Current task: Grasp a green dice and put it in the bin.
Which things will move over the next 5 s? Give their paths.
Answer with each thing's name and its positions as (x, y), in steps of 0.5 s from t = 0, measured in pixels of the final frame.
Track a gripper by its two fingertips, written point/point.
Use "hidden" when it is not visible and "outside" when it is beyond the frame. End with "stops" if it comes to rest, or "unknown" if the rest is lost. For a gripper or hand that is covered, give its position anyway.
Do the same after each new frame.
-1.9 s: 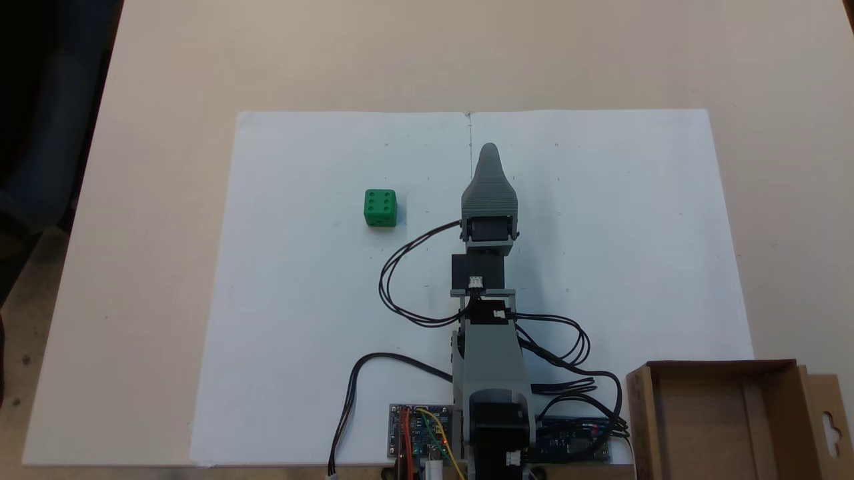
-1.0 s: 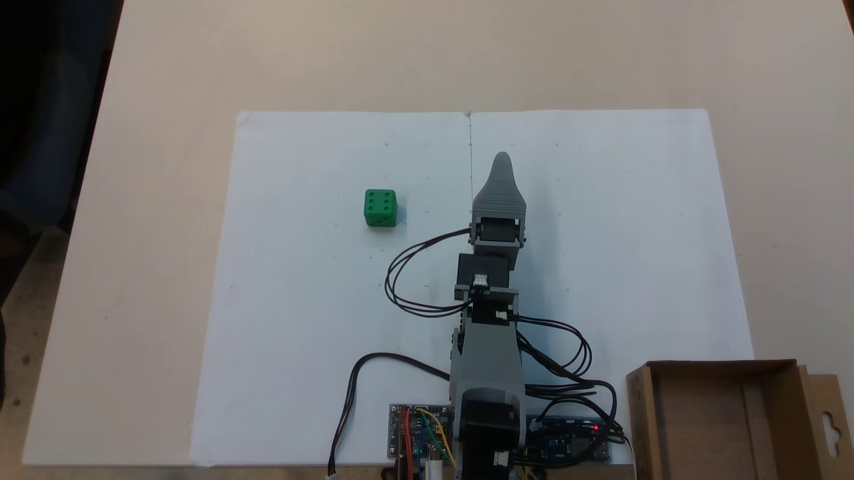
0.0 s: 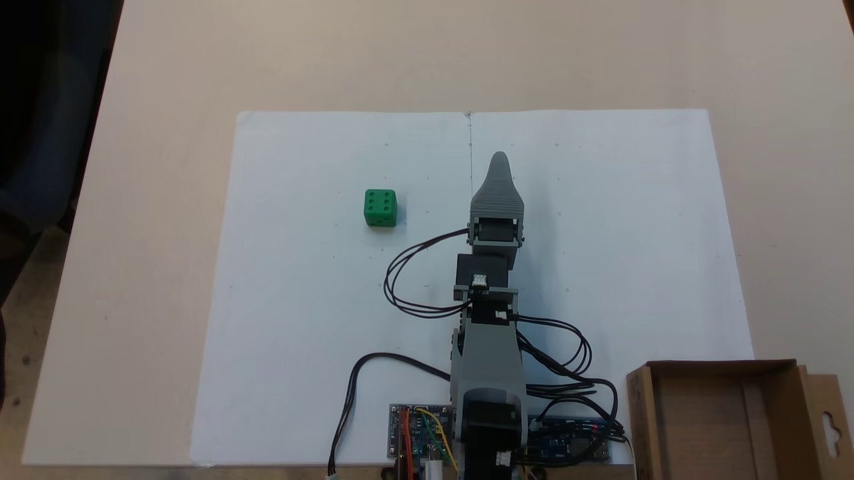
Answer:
gripper: (503, 152)/(497, 161) (503, 152)/(498, 160) (512, 75)/(505, 108) (471, 3)/(480, 58) (379, 89)/(412, 130) (319, 119)/(361, 146) (317, 137)/(358, 160) (324, 139)/(363, 158) (312, 144)/(352, 161) (310, 157)/(349, 172) (311, 163)/(349, 177)

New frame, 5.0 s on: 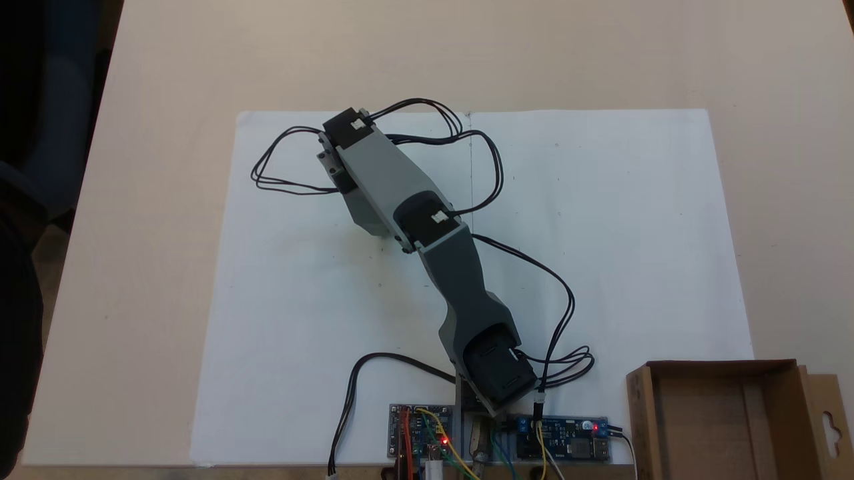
gripper: (311, 163)/(349, 177) (318, 169)/(356, 183) (327, 174)/(357, 186) (321, 176)/(351, 186) (332, 171)/(352, 179) (463, 76)/(476, 96) (699, 125)/(682, 148) (838, 279)/(800, 284) outside/(831, 393) outside/(839, 413) outside/(853, 392)

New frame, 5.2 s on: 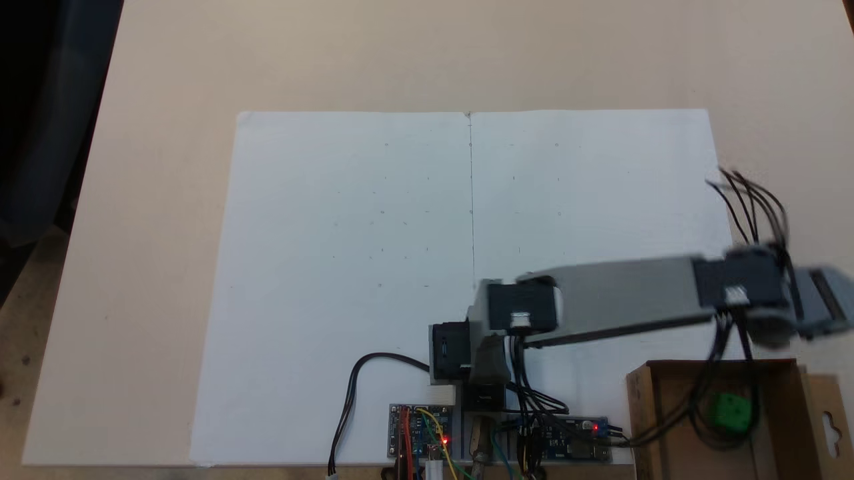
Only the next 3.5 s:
gripper: outside outside/(730, 41) outside/(530, 31) (490, 75)/(484, 111) (483, 157)/(479, 186) (488, 151)/(482, 169) (493, 152)/(486, 159) (499, 164)/(493, 157)

